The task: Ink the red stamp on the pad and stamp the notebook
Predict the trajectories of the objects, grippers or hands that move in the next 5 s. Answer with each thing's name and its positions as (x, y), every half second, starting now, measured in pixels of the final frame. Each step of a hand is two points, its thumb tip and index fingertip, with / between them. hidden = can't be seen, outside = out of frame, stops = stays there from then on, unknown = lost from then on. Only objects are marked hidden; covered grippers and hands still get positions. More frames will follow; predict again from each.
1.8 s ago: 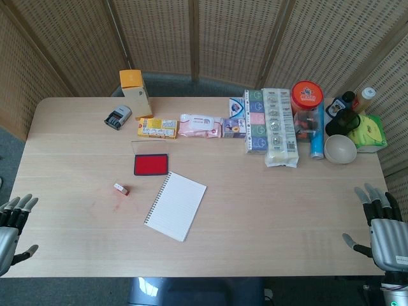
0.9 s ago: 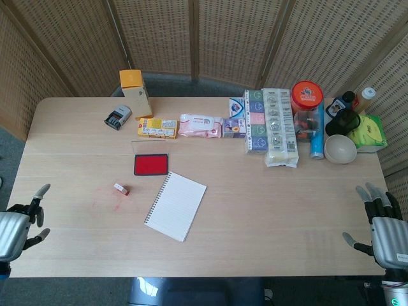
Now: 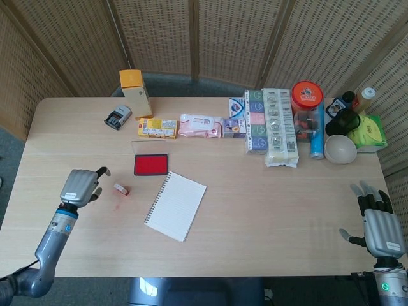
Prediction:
small red and white stamp: (121, 189) (121, 189) (121, 189) (121, 189) (121, 189) (122, 189) (124, 186) (130, 172) (137, 165) (140, 165) (142, 165)
left robot hand: (101, 189)/(109, 175) (111, 190)/(119, 178) (114, 191)/(122, 180) (116, 189)/(123, 181) (117, 188)/(123, 182) (118, 188)/(122, 185) (119, 185)/(123, 184) (126, 171)/(129, 170) (133, 164)/(137, 163) (136, 164)/(141, 163) (138, 164)/(142, 163)

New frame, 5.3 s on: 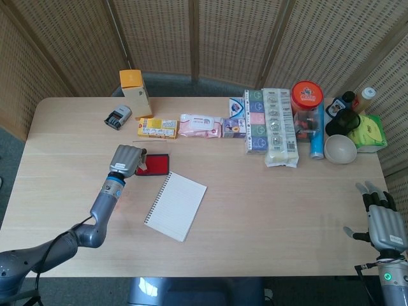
small red and white stamp: (143, 165) (152, 170) (171, 182) (176, 185) (176, 186) (176, 186) (176, 186) (175, 186) (175, 186) (175, 185) (167, 175)
left robot hand: (139, 164)/(143, 163) (147, 170)/(152, 167) (167, 181)/(172, 179) (173, 184)/(178, 182) (174, 185)/(179, 184) (174, 185)/(178, 184) (173, 185)/(178, 184) (172, 185)/(177, 184) (172, 185)/(177, 184) (173, 183)/(178, 181) (164, 174)/(169, 172)

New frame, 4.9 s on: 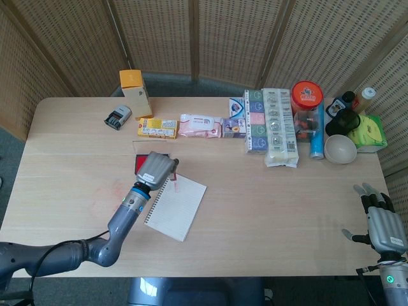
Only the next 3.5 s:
small red and white stamp: (171, 175) (141, 177) (130, 185) (132, 187) (133, 187) (135, 187) stops
left robot hand: (168, 173)/(173, 171) (137, 176)/(142, 174) (127, 183)/(131, 182) (129, 185)/(133, 184) (129, 185)/(133, 184) (129, 185)/(133, 183) (125, 183)/(130, 180) (120, 180)/(127, 177)

